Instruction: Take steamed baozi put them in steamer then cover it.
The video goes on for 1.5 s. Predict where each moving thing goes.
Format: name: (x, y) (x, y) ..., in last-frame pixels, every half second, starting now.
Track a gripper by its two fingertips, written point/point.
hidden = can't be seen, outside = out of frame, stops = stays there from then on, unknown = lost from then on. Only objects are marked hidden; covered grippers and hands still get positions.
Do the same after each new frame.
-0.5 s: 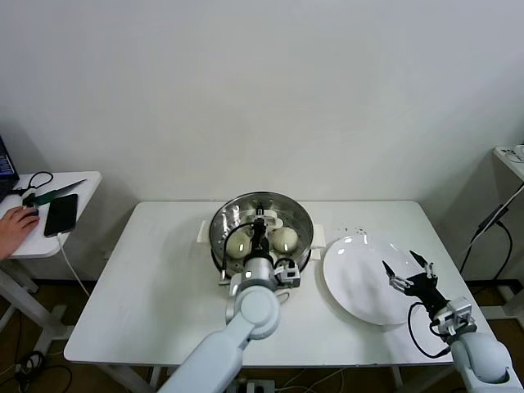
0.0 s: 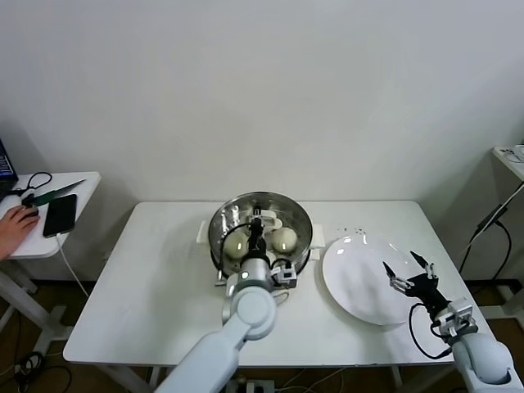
robot's left gripper: (258, 204)/(258, 206) (253, 198)/(256, 214) (230, 200)/(241, 225) (165, 222)/(195, 240)

